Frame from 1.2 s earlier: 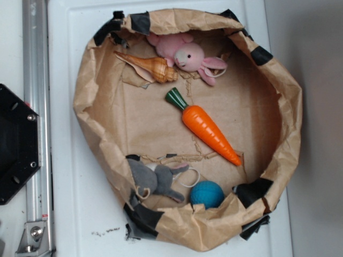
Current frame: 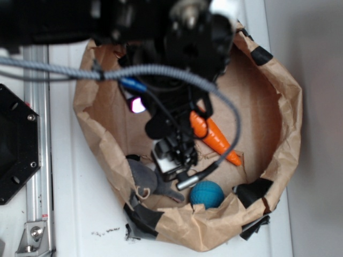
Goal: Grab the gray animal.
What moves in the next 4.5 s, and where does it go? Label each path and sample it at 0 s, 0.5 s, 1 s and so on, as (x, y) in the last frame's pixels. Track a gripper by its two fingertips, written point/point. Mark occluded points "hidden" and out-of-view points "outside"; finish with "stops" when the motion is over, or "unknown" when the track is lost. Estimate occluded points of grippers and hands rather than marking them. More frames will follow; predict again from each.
gray plush bunny: (152, 180) (154, 180) (154, 180) hidden (188, 178) (188, 178) (188, 178) (190, 179) (192, 179) (195, 178)
blue ball: (207, 196) (207, 196) (208, 196) (211, 195) (217, 194) (217, 195) (217, 196) (217, 201) (213, 205) (205, 209)
robot's right gripper: (144, 113)/(170, 168) (128, 152)/(149, 197) (152, 181)/(164, 216) (179, 170)/(186, 199) (219, 95)/(220, 118) (166, 67)/(178, 119) (155, 102)/(195, 149) (181, 150)/(211, 194) (188, 172)/(205, 212) (182, 163)/(190, 200)

